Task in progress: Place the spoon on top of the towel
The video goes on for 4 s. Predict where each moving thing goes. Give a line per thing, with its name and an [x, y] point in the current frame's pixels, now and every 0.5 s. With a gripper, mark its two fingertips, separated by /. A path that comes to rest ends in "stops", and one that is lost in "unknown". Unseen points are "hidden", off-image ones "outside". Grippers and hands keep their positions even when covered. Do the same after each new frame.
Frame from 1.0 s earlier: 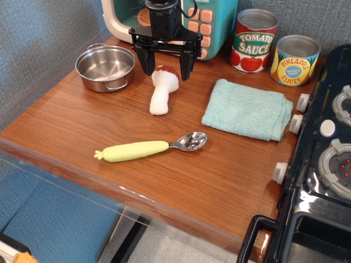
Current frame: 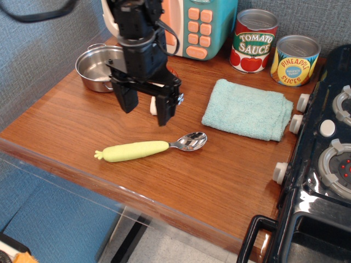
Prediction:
spoon with yellow-green handle: [151, 148] [149, 146] [141, 136] [149, 136] [195, 122] [240, 120] [253, 114] stops
light blue towel: [247, 111] [247, 111] [247, 111] [247, 111] [247, 111] [249, 109] [257, 104] stops
plush toy mushroom: [163, 89] [163, 89] [163, 89] [157, 88] [143, 88] stops
black robot gripper: [128, 112]/[162, 125] [123, 142]/[145, 158] [129, 135]/[145, 149] [139, 139]/[154, 149] [185, 131]/[205, 135] [228, 130]/[250, 134] [237, 118]/[264, 123] [232, 110]/[268, 118] [219, 104]/[258, 113]

